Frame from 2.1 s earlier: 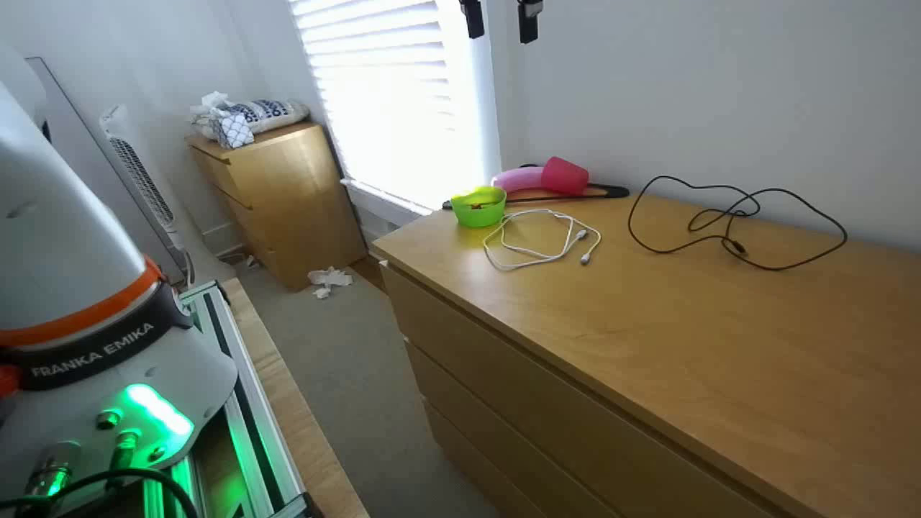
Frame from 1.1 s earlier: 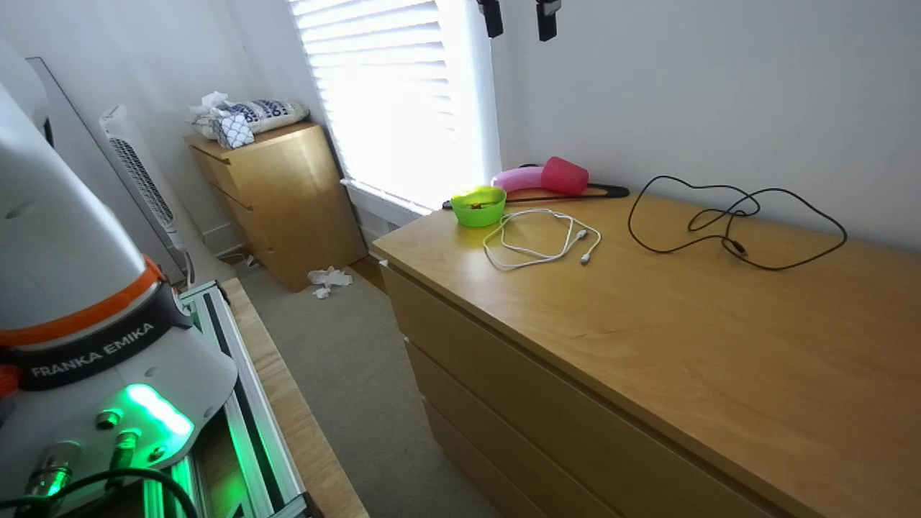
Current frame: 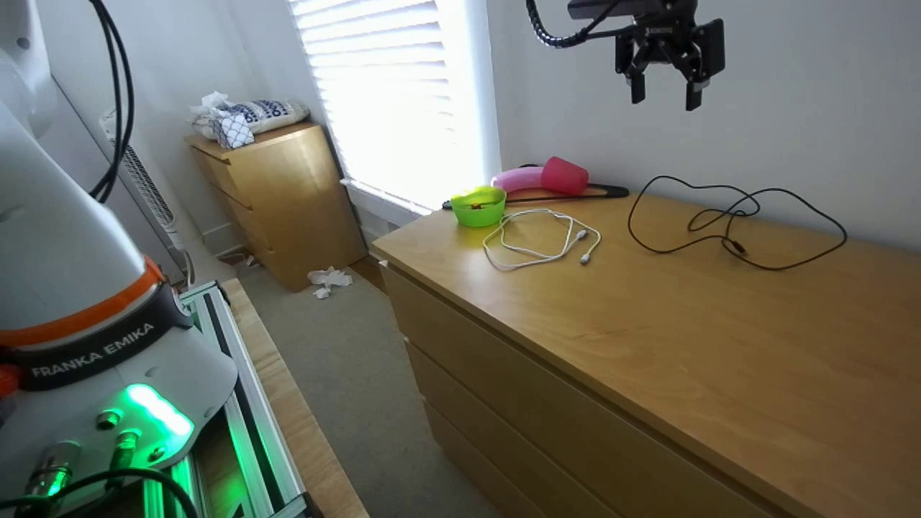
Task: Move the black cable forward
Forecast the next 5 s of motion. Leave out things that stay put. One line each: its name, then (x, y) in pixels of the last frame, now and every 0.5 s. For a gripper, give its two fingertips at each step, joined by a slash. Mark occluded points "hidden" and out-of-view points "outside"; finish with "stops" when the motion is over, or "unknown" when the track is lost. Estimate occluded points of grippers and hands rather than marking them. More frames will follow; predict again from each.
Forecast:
black cable: (734, 224) (734, 224) (734, 224) (734, 224) (734, 224) (732, 224) (732, 224) (732, 224) (730, 223) (726, 216) (717, 192)
black robot gripper: (638, 102)/(692, 109) (666, 125)/(715, 140) (673, 127)/(722, 144) (684, 167)/(727, 187) (684, 189)/(725, 210) (691, 185)/(730, 209) (698, 184)/(737, 211) (706, 193)/(734, 214) (718, 207)/(728, 214) (714, 190)/(720, 194) (701, 150)/(707, 153)

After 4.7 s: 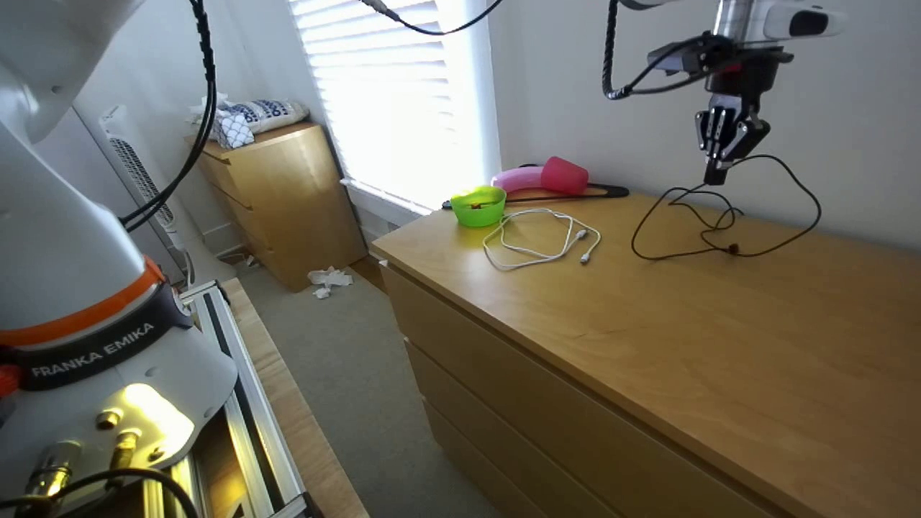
black cable: (724, 213) (713, 181) (702, 150) (673, 185) (644, 221) (616, 257) (656, 269) (706, 272) (720, 281) (718, 292) (718, 294)
black robot gripper: (711, 181)/(717, 184) (697, 134)/(703, 137) (682, 86)/(689, 91) (659, 128)/(665, 132) (635, 169)/(640, 173) (615, 212)/(619, 216) (675, 262)/(681, 265) (742, 283)/(748, 286) (789, 235)/(813, 248) (821, 157)/(869, 185) (741, 99)/(777, 125)

